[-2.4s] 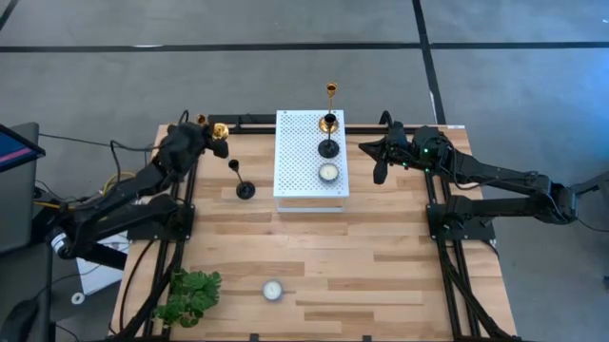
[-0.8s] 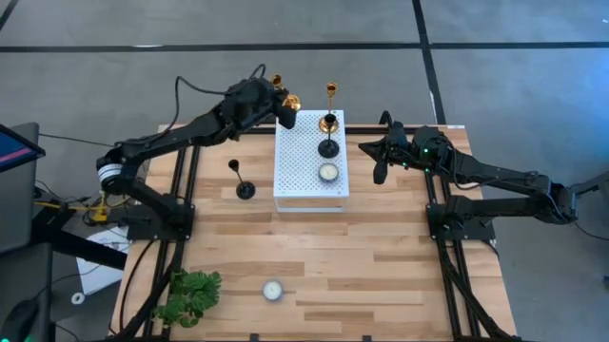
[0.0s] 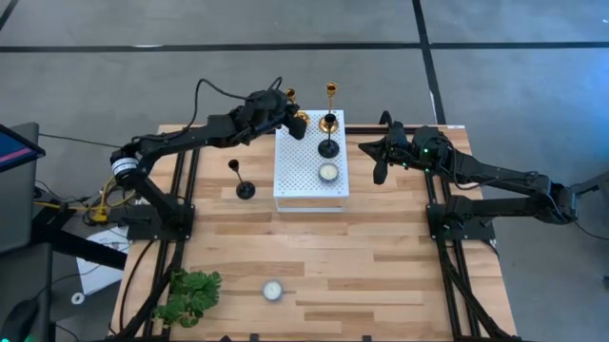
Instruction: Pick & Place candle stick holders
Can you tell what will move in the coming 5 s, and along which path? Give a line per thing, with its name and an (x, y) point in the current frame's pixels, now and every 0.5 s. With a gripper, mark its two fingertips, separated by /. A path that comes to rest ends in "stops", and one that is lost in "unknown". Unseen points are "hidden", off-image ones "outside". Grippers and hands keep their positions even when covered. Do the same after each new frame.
left gripper: (295, 104)/(299, 107) (294, 105)/(297, 109) (292, 105)/(296, 109) (293, 106)/(297, 109) (296, 108)/(300, 111) (293, 106)/(302, 113) (291, 103)/(306, 115) (290, 100)/(305, 112) (284, 112)/(295, 124) (271, 133)/(280, 147) (241, 149)/(256, 169)

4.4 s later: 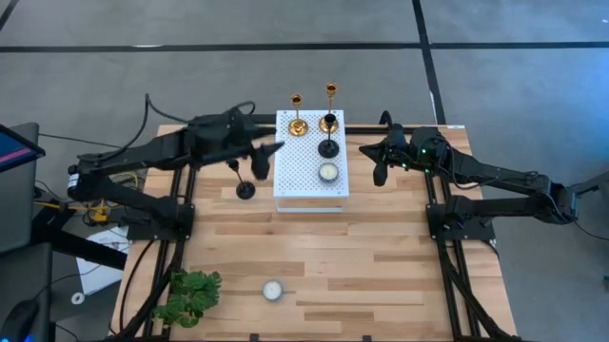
left gripper: (277, 130)/(285, 143) (247, 146)/(261, 165) (223, 162)/(242, 184) (220, 177)/(242, 191) (215, 182)/(237, 195) (218, 179)/(237, 189) (225, 176)/(243, 183) (227, 174)/(244, 180) (231, 170)/(247, 174) (234, 168)/(247, 171) (237, 168)/(245, 170)

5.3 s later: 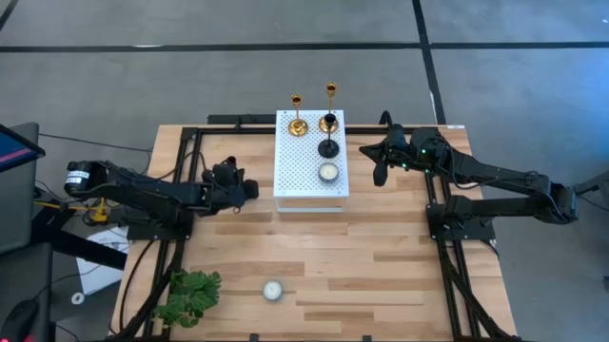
black candlestick holder: (242, 179) (246, 161) (249, 143) (267, 139) (284, 135) (295, 133) (298, 134) (299, 135) stops
left gripper: (238, 168)/(244, 170) (244, 150)/(249, 152) (249, 132)/(255, 135) (266, 128)/(272, 131) (283, 125)/(288, 128) (294, 123)/(299, 126) (297, 124)/(301, 128) (298, 125)/(302, 129) (300, 126)/(303, 130) (297, 123)/(310, 131) (296, 125)/(310, 136)

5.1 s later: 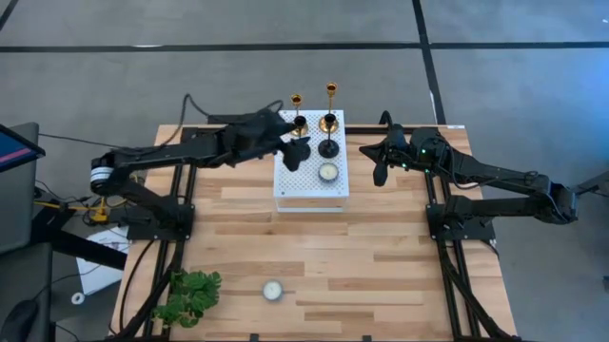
left gripper: (296, 125)/(310, 138) (278, 140)/(283, 151) (274, 155)/(275, 166) (273, 171)/(272, 181) (277, 187)/(275, 197) (285, 203)/(282, 213) (292, 219)/(289, 230) (284, 233)/(282, 241) (280, 240)/(278, 249) (280, 242)/(275, 257) (280, 244)/(273, 264)
right gripper: (359, 148)/(359, 150) (359, 148)/(359, 150) (359, 148)/(359, 150) (359, 148)/(359, 150) (359, 148)/(359, 150) (359, 148)/(359, 150) (359, 148)/(359, 150) (357, 151)/(357, 153) (356, 155)/(356, 157) (355, 159)/(355, 161) (353, 163)/(353, 165)

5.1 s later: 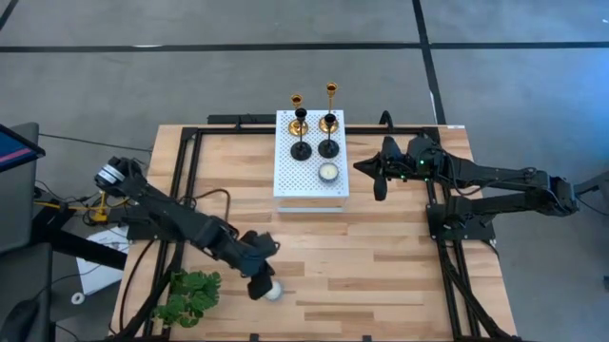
white tealight in glass holder: (272, 290) (272, 290) (272, 290) (272, 290) (272, 290) hidden hidden (276, 294) (272, 288) (273, 262) (280, 223)
left gripper: (280, 244)/(272, 265) (280, 259)/(265, 277) (281, 262)/(265, 280) (282, 266)/(265, 282) (282, 270)/(264, 286) (282, 277)/(264, 291) (283, 282)/(265, 295) (283, 285)/(267, 297) (279, 281)/(263, 293) (280, 254)/(265, 267) (286, 214)/(273, 228)

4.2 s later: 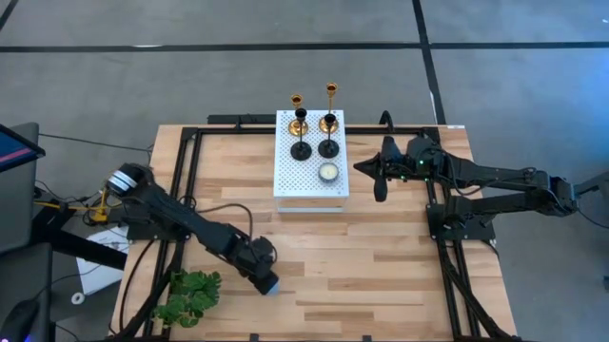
white tealight in glass holder: (269, 285) (276, 246) (282, 208) (288, 176) (294, 175) stops
left gripper: (276, 277)/(261, 290) (282, 238)/(268, 251) (288, 198)/(276, 213) (294, 166)/(283, 182) (299, 166)/(288, 182) (301, 165)/(290, 181) (291, 161)/(281, 181) (281, 158)/(272, 180) (269, 171)/(262, 187) (259, 188)/(255, 194) (250, 195)/(250, 197)
right gripper: (353, 165)/(353, 167) (354, 167)/(354, 169) (354, 168)/(354, 170) (355, 169)/(355, 171) (356, 169)/(356, 170) (356, 168)/(356, 170) (356, 168)/(356, 170) (356, 168)/(356, 170) (356, 168)/(356, 170) (362, 166)/(362, 168) (375, 165)/(375, 167)

